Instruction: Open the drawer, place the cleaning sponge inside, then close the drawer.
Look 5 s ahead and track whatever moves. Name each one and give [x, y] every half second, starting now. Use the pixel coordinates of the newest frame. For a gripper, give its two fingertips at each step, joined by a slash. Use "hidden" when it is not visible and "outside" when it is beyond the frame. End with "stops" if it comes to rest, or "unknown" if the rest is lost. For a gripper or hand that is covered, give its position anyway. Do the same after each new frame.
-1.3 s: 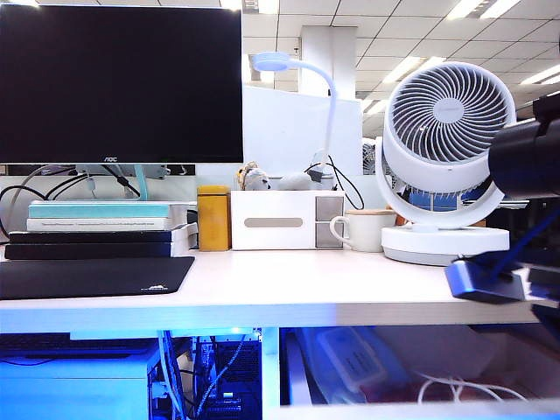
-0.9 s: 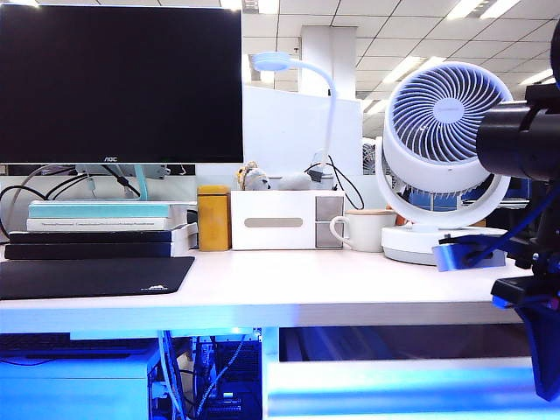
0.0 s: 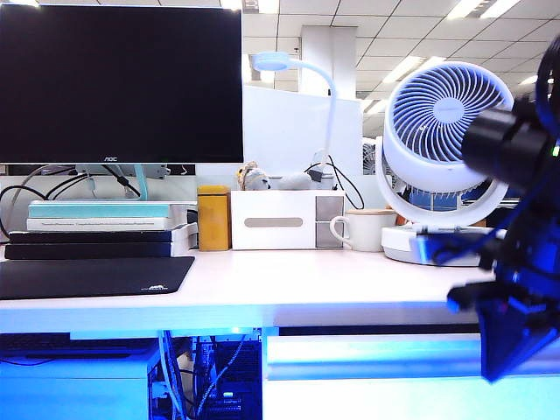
robot's left gripper: outside outside outside outside outside outside outside [0, 31]/[0, 31] outside outside outside
robot's right gripper: [488, 376]/[491, 375] [463, 360]/[466, 359] [436, 340]/[439, 339] [436, 339]/[439, 339] [423, 165]/[426, 165] [464, 8]/[468, 9] [537, 129]/[541, 129] outside stops

